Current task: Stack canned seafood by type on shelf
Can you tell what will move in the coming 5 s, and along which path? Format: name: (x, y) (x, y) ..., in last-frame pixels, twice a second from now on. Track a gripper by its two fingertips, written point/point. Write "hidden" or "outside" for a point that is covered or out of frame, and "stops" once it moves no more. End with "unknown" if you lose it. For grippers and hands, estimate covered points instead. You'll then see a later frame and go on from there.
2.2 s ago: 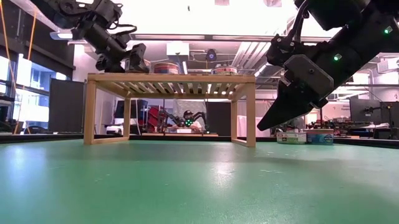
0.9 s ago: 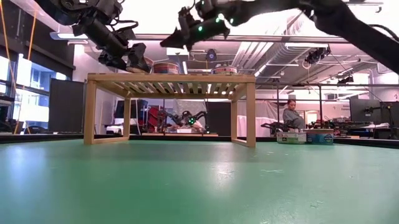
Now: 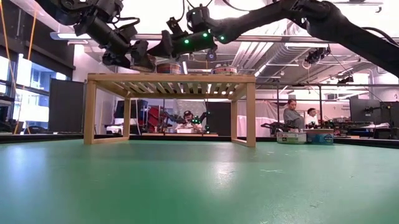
robot's left gripper: (137, 67)/(153, 66) (131, 67)/(147, 68) (130, 67)/(147, 67) (133, 68)/(149, 68) (125, 67)/(142, 68) (123, 52)/(139, 51) (126, 37)/(141, 32) (125, 38)/(141, 33) (125, 37)/(141, 32) (131, 33)/(146, 24) (166, 21)/(178, 5)
robot's right gripper: (148, 54)/(148, 54) (149, 55)/(149, 55) (147, 57)/(150, 58) (149, 55)/(153, 57) (149, 57)/(152, 59) (156, 55)/(159, 57) (182, 47)/(183, 48) (185, 68)/(186, 68) (177, 74)/(178, 74) (188, 45)/(188, 45) (252, 10)/(252, 10)

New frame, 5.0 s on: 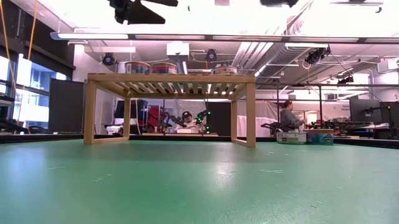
green Bumble Bee tuna can: hidden hidden hidden hidden (320, 147) (318, 147) (313, 147) (298, 148) (267, 148) (244, 148) (240, 147)
robot's left gripper: (166, 21)/(178, 5) (183, 30)/(198, 8) (184, 72)/(207, 53) (193, 74)/(214, 51) (194, 72)/(215, 47) (198, 79)/(215, 49) (206, 78)/(210, 44) (209, 85)/(211, 53) (221, 134)/(230, 128) (237, 124)/(255, 123) (194, 115)/(196, 110)
robot's right gripper: (252, 10)/(252, 10) outside outside outside (311, 91)/(311, 91) outside (380, 146)/(347, 148) (339, 144)/(305, 141) (295, 155)/(262, 148) (263, 147)/(240, 145) (265, 152)/(242, 148)

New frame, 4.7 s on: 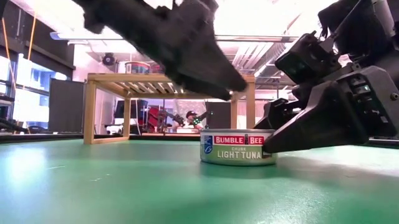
green Bumble Bee tuna can: (239, 147) (240, 147) (241, 146) (234, 141) (217, 145) (206, 145) (208, 145) (215, 145) (211, 144) (201, 136) (200, 100)
robot's left gripper: (232, 99)/(247, 90) (196, 134)/(206, 140) (225, 145)/(241, 149) (226, 139)/(243, 141) (188, 135)/(199, 141) (177, 144)/(183, 154) (200, 150)/(209, 161) (213, 149)/(223, 159) (214, 145)/(224, 155) (189, 136)/(197, 141) (182, 156)/(196, 159)
robot's right gripper: (264, 149)/(241, 146) (264, 151)/(241, 147) (260, 149)/(241, 147) (251, 147)/(239, 147) (255, 156)/(244, 155) (249, 151)/(235, 154) (221, 139)/(213, 138) (223, 144)/(214, 140) (222, 152)/(214, 146) (243, 159)/(236, 152) (246, 160)/(239, 157)

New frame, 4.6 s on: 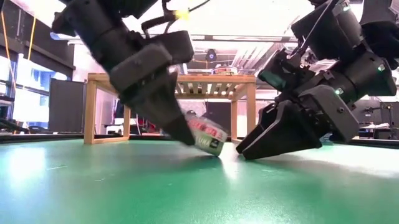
green Bumble Bee tuna can: (199, 134) (201, 92) (203, 49) (199, 30) (194, 48) (195, 64) (198, 62) (199, 61) (198, 65) stops
robot's left gripper: (185, 139)/(193, 144) (184, 152)/(197, 157) (190, 99)/(201, 101) (195, 16)/(209, 7) (180, 64)/(194, 60) (187, 72)/(201, 69) (187, 64)/(201, 61) (191, 70)/(206, 66) (188, 72)/(203, 69) stops
robot's right gripper: (245, 161)/(239, 155) (246, 160)/(239, 156) (258, 167)/(253, 162) (267, 167)/(262, 161) (264, 163)/(259, 158) stops

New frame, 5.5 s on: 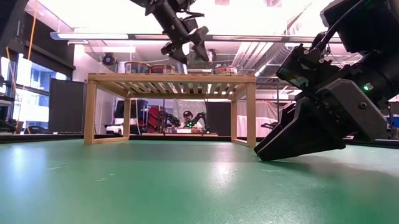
green Bumble Bee tuna can: (199, 59) (195, 62) (197, 69) (194, 70) (195, 69) (195, 68) (195, 68) (196, 67) (196, 66) (196, 69) (197, 71)
robot's left gripper: (190, 65)/(206, 62) (185, 68)/(201, 64) (187, 78)/(202, 75) (184, 79)/(201, 75) (186, 77)/(203, 74) (184, 74)/(201, 72) (183, 75)/(200, 73) (185, 73)/(202, 71) (184, 68)/(202, 66) stops

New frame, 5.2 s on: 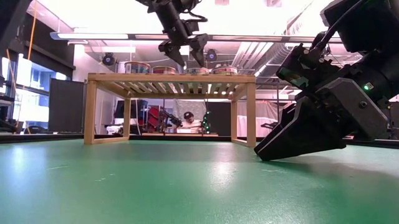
robot's left gripper: (184, 66)/(202, 66) (184, 60)/(201, 61) (183, 64)/(199, 64) (181, 57)/(196, 60) (203, 39)/(219, 36) (219, 23)/outside (191, 64)/(217, 42) (191, 65)/(217, 42) (191, 65)/(217, 41) (192, 62)/(218, 37) (191, 60)/(217, 34)
robot's right gripper: (262, 160)/(258, 156) (262, 160)/(258, 156) (262, 160)/(258, 156) (261, 156)/(258, 153) (322, 115)/(315, 111) (332, 112)/(331, 113) (292, 107)/(300, 108) (287, 120)/(288, 120) (289, 136)/(289, 136) (286, 142)/(286, 142) (300, 148)/(300, 148)

